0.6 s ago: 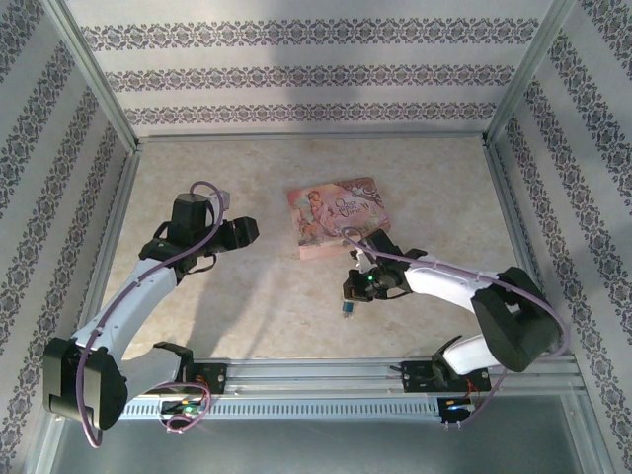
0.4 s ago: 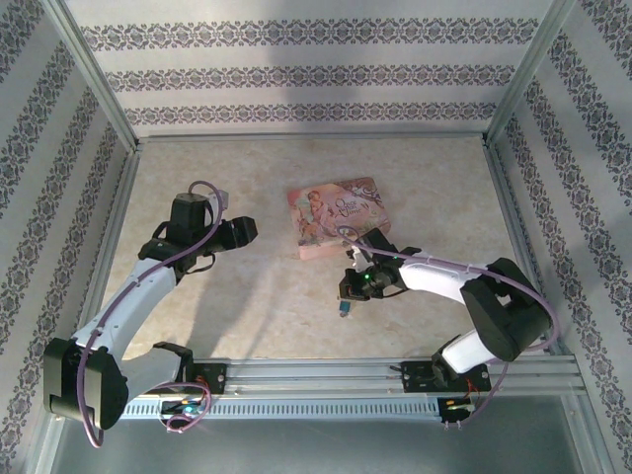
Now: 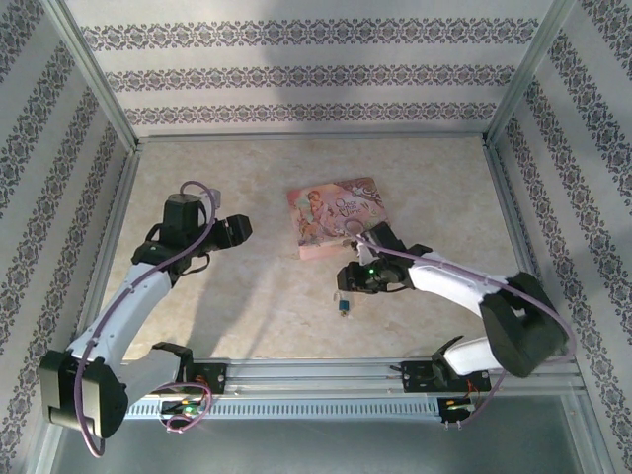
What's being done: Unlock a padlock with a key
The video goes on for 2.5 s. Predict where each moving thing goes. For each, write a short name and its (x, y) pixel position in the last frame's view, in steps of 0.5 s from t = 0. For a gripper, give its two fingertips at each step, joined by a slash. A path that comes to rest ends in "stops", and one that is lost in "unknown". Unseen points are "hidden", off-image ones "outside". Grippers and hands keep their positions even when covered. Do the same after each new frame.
robot's left gripper: (229, 229)/(249, 224) (184, 225)/(219, 218) (150, 232)/(189, 220) (159, 233)/(196, 224) (172, 233)/(207, 226) (183, 227)/(216, 224)
robot's right gripper: (340, 283)/(350, 284) (391, 225)/(417, 228) (428, 231)/(463, 241) (427, 226)/(460, 235) (419, 219)/(452, 224) (415, 213)/(449, 216)

